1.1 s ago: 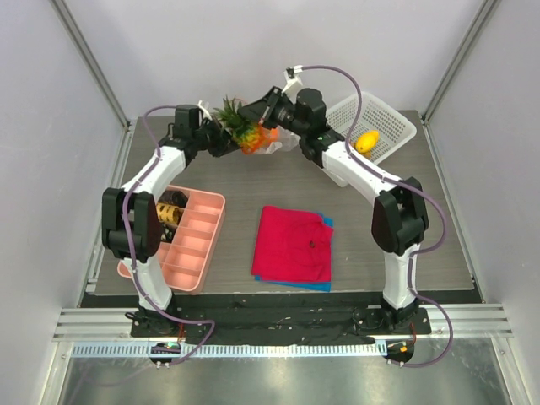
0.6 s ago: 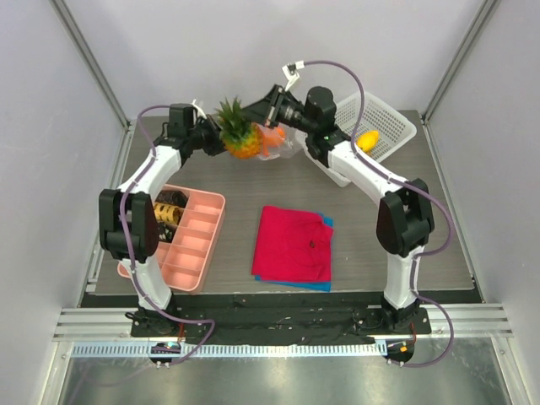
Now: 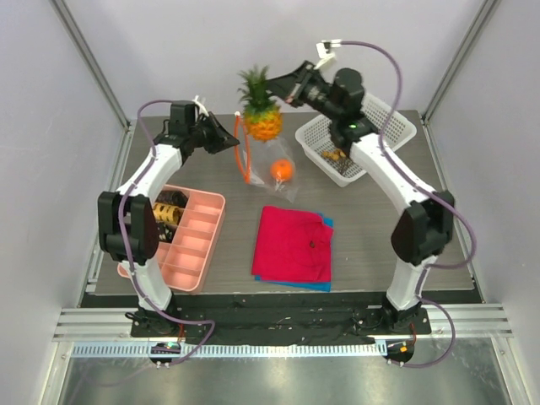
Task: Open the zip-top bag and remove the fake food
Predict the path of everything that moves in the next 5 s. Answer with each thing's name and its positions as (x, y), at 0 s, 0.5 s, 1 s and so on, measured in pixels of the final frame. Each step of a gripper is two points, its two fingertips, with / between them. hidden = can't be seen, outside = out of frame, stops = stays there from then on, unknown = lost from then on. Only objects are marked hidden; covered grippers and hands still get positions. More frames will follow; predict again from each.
clear zip-top bag with orange zipper: (267, 160) (232, 154) (235, 153) (241, 154) (243, 156) (245, 158) (250, 159) (250, 161) (251, 161) (250, 163) (247, 166)
toy pineapple: (261, 108) (355, 128) (356, 142) (363, 144) stops
toy orange: (282, 170) (228, 170) (224, 171) (231, 172) (231, 173) (232, 174) (234, 175) (232, 177) (233, 177) (232, 178) (231, 182)
robot's left gripper: (238, 141)/(238, 141) (221, 126)/(221, 126) (231, 131)/(231, 131) (244, 131)/(244, 131) (248, 133)/(248, 133) (250, 134)/(250, 134) (255, 136)/(255, 136) stops
robot's right gripper: (266, 83)/(266, 83) (356, 109)/(356, 109) (362, 127)/(384, 138) (308, 116)/(319, 118) (249, 135)/(249, 135) (258, 150)/(258, 150) (276, 153)/(276, 153) (270, 153)/(270, 153) (261, 139)/(261, 139) (258, 155)/(258, 155) (246, 171)/(250, 173)

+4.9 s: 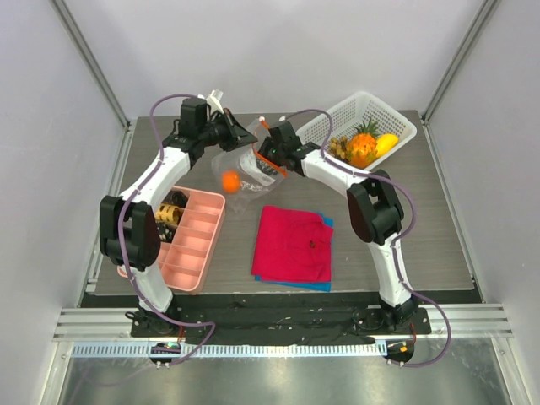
clear zip-top bag with orange zipper: (247, 166) (244, 168) (239, 173) (237, 173) (249, 171) (268, 167) (271, 164) (263, 164) (252, 153) (247, 146) (251, 151)
toy orange: (230, 181) (234, 185) (228, 183) (224, 182) (243, 172) (268, 151) (262, 134) (247, 126) (299, 109) (326, 147) (327, 154)
robot's left gripper: (257, 139)/(257, 139) (258, 141)/(258, 141) (258, 146)/(258, 146) (257, 146)/(257, 146) (249, 143)/(249, 143) (249, 144)/(249, 144) (250, 144)/(250, 144) (249, 143)/(249, 143) (244, 125)/(244, 125) (241, 123)/(251, 113) (239, 137)/(260, 125)
robot's right gripper: (248, 168)/(251, 170) (231, 174)/(245, 178) (226, 188)/(244, 189) (228, 183)/(232, 183) (245, 170)/(253, 171) (272, 152)/(281, 154) (268, 140)/(275, 141) (248, 128)/(254, 130) (308, 111)/(316, 115) (328, 146)/(337, 150) (328, 149)/(353, 156)

